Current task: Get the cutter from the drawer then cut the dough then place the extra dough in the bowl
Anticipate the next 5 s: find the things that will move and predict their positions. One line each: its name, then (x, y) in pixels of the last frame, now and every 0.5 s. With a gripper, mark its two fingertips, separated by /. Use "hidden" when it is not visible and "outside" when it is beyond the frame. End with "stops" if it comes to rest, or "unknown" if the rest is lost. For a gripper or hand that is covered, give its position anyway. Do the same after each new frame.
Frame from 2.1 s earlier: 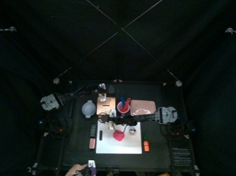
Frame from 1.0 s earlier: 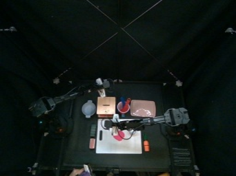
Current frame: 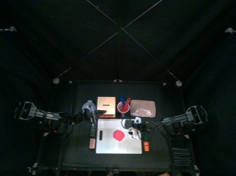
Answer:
round metal cutter: (132, 131) (132, 131) (132, 130) hidden (119, 134) stops
robot's left gripper: (104, 112)/(104, 113) (103, 113)/(103, 114) (102, 113)/(103, 114) (100, 112)/(101, 113) (99, 112)/(99, 113) (99, 112)/(99, 113) (99, 112)/(99, 113) (99, 113)/(100, 115) (103, 114)/(104, 119) (110, 119)/(111, 127) (113, 129)/(113, 137)
robot's right gripper: (129, 134)/(130, 126) (131, 134)/(132, 126) (130, 132)/(130, 129) (121, 135)/(121, 133) (117, 136)/(117, 133) (117, 135)/(118, 133) (117, 135)/(117, 133) (115, 137)/(116, 129) (120, 135)/(119, 126) (123, 134)/(122, 126) (124, 139)/(122, 131)

